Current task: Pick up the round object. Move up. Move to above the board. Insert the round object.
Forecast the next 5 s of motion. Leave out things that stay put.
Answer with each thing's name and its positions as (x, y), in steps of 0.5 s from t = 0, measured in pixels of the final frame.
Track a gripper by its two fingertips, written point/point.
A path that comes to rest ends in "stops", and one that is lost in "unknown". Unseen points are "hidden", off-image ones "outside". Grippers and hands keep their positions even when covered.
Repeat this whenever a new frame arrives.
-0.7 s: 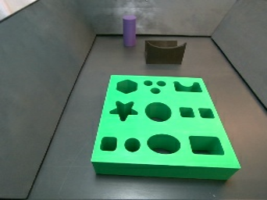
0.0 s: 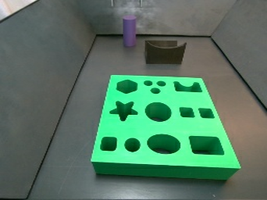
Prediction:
purple cylinder: (129, 31) (129, 31) (128, 31) (128, 29) (128, 24) (128, 19) (126, 9) hidden hidden hidden hidden
gripper: (140, 7)/(116, 7) (139, 14)/(117, 15) (138, 28)/(117, 28) (134, 26)/(124, 27) (133, 26)/(124, 26) (135, 21)/(125, 21) (131, 4)/(121, 5) outside outside outside outside

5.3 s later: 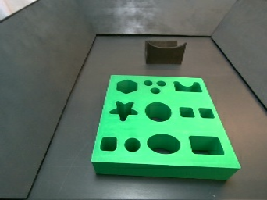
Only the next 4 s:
purple cylinder: hidden hidden hidden hidden hidden (153, 34) (161, 54) (169, 73) (167, 86)
gripper: outside outside outside outside outside (168, 23)/(141, 24) (174, 47)/(149, 49) (180, 69)/(158, 70) (178, 85)/(158, 86)

